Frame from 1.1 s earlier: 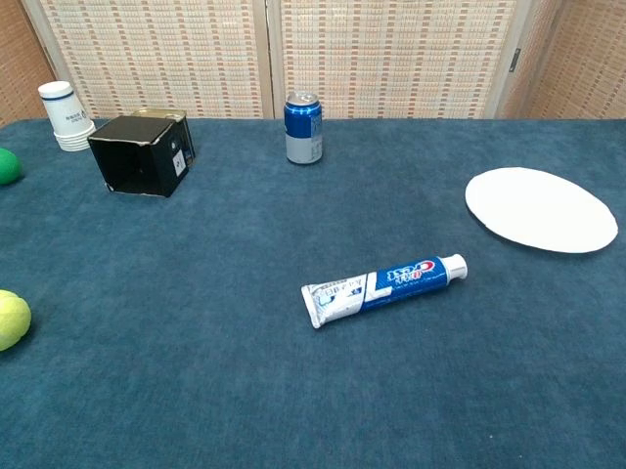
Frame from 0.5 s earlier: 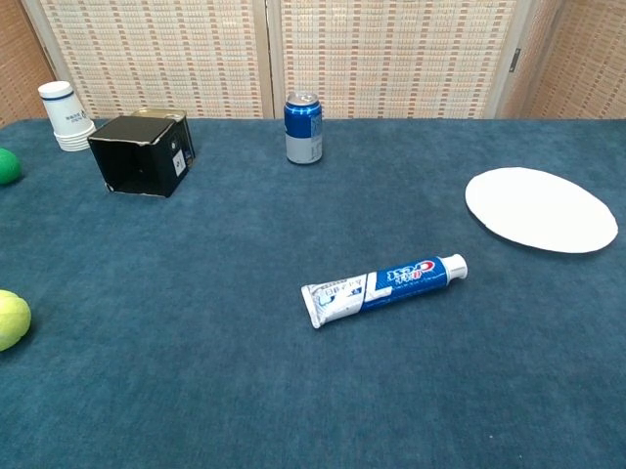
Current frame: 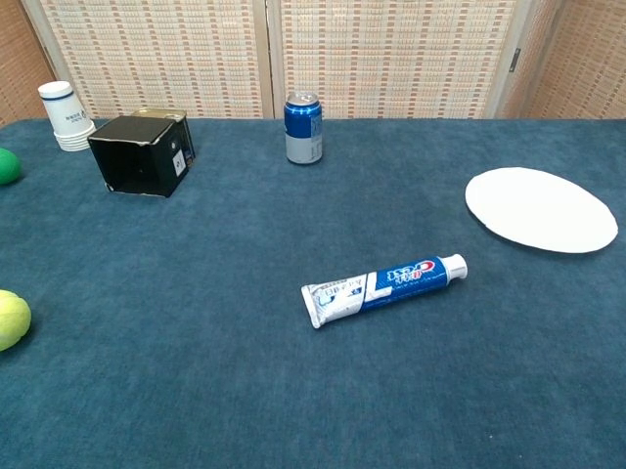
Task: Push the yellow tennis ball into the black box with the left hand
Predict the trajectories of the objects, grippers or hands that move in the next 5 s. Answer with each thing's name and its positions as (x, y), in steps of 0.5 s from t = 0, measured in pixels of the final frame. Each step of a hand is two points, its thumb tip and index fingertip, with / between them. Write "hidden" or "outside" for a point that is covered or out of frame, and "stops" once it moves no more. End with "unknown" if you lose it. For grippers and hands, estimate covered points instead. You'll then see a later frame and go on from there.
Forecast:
yellow tennis ball: (1, 320) (1, 320) (1, 320) (1, 320) (17, 305) (44, 278) (70, 255) (96, 232) (121, 209) (137, 195) (141, 180)
left robot hand: outside outside outside outside outside (49, 313)/(23, 319) (82, 290)/(57, 295) (104, 259)/(82, 264) (122, 234)/(102, 236) (147, 221)/(126, 223) (141, 218)/(128, 202)

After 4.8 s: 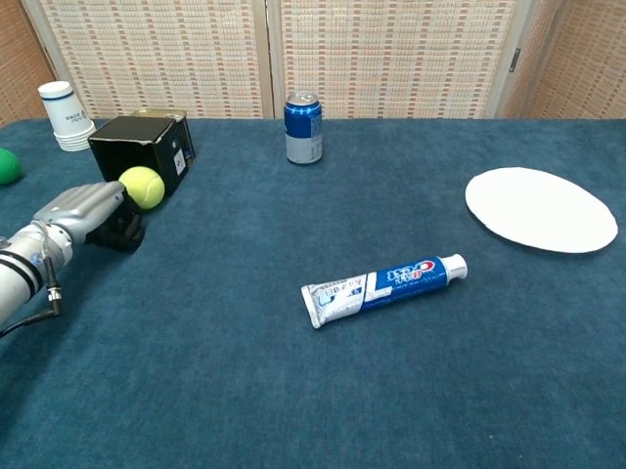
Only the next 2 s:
yellow tennis ball: (141, 188) (140, 166) stops
left robot hand: (140, 221)/(118, 217) (143, 214)/(147, 171) (141, 217)/(147, 176) (96, 221)/(97, 168) outside

